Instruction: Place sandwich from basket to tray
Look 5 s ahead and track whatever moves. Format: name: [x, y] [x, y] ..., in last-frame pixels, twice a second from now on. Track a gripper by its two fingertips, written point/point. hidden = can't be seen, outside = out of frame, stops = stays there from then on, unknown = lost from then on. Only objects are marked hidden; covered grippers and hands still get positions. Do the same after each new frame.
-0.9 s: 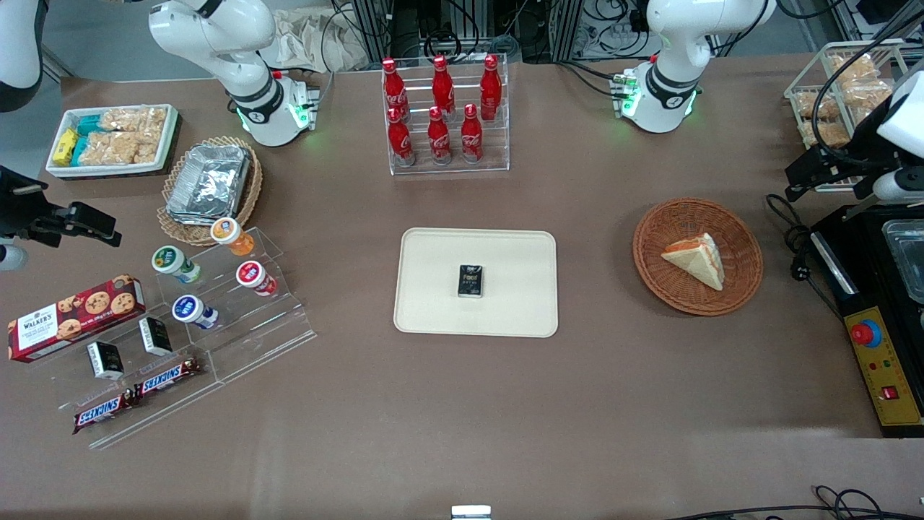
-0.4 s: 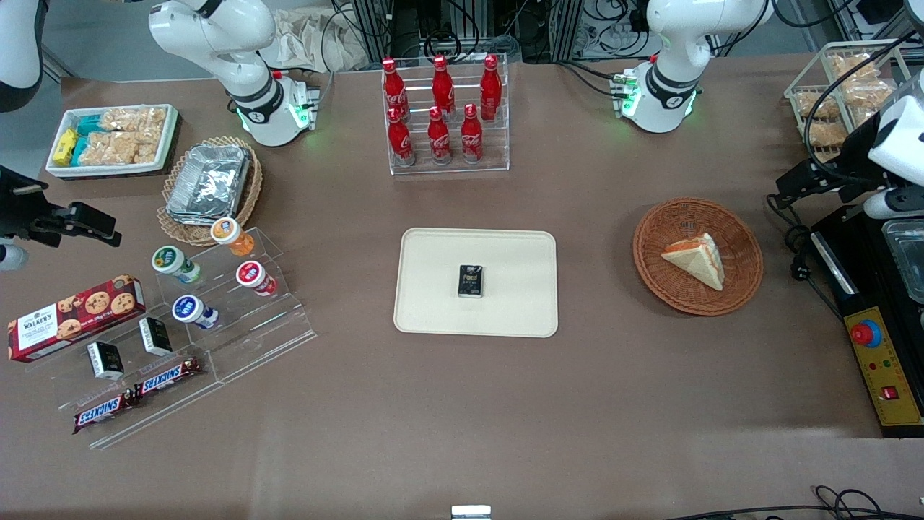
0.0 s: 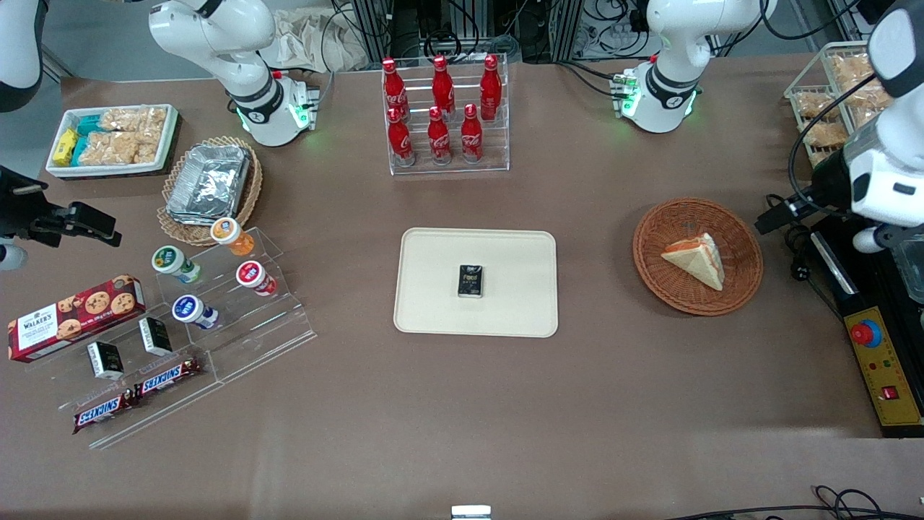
triangular wrapped sandwich: [697, 259] [697, 259] [697, 259] [697, 259] [697, 259] [701, 260] [718, 251] [741, 233] [702, 227] [603, 246] [556, 271]
gripper: [760, 231]/[803, 208] [724, 254]/[752, 223] [700, 258]/[721, 227] [692, 260]/[710, 231] [691, 265]/[707, 238] [693, 260]/[700, 249] [723, 251]/[729, 244] [776, 226]/[787, 218] [690, 203]/[705, 199] [584, 231]/[597, 231] [549, 255]/[560, 256]

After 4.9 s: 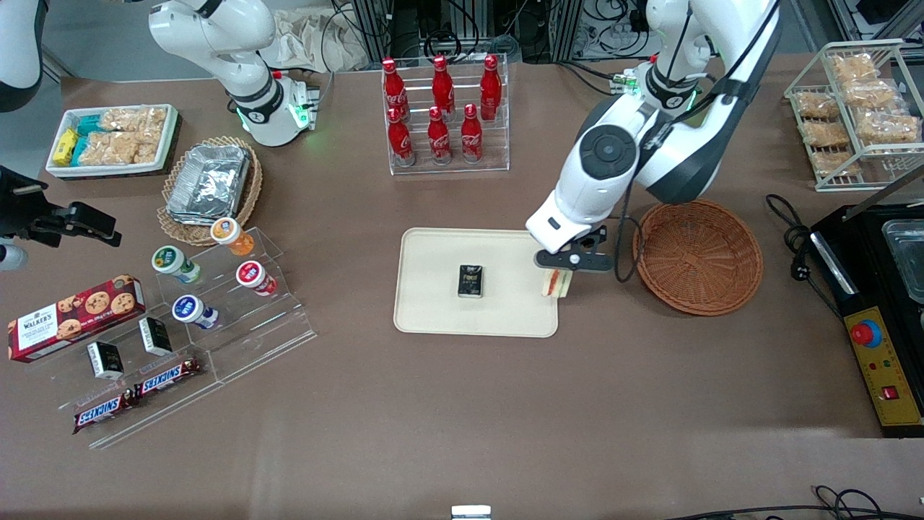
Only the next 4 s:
triangular wrapped sandwich: [559, 269] [550, 278] [542, 287] stops
gripper: [553, 248]/[565, 249] [540, 269]/[550, 270] [538, 277]/[548, 277] [534, 278]/[546, 279] [521, 277]/[557, 278] [524, 282]/[565, 280] [561, 286]/[608, 273] [656, 266]/[706, 244] [748, 222]/[807, 213]

